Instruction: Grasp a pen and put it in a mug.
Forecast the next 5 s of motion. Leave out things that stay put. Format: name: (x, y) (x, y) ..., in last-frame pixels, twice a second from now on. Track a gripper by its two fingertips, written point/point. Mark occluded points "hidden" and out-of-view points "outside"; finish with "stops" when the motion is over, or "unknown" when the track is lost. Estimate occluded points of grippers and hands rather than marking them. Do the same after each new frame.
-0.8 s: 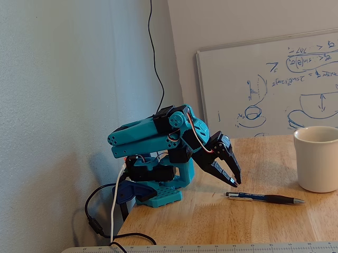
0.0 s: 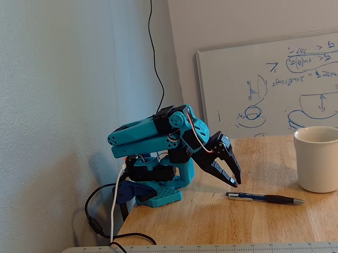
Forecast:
blue and black pen: (265, 198) (265, 198) (265, 198) (265, 198) (264, 199) (260, 197) (253, 191) (273, 129) (292, 86) (305, 84) (315, 115)
black robot gripper: (237, 187)/(240, 184) (246, 180)/(247, 180) (255, 173)/(255, 176) (273, 183)/(271, 196) (284, 198)/(281, 208) (282, 197)/(279, 204) (276, 191)/(273, 196) (290, 114)/(289, 117) (299, 67)/(300, 69) (307, 56)/(310, 58) (316, 71)/(321, 74)

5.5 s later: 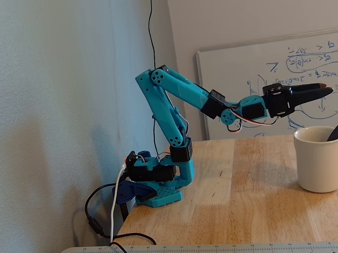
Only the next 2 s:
black robot gripper: (325, 85)/(333, 90) (301, 113)/(308, 106) (247, 149)/(259, 142) (242, 161)/(253, 154) (236, 172)/(248, 166)

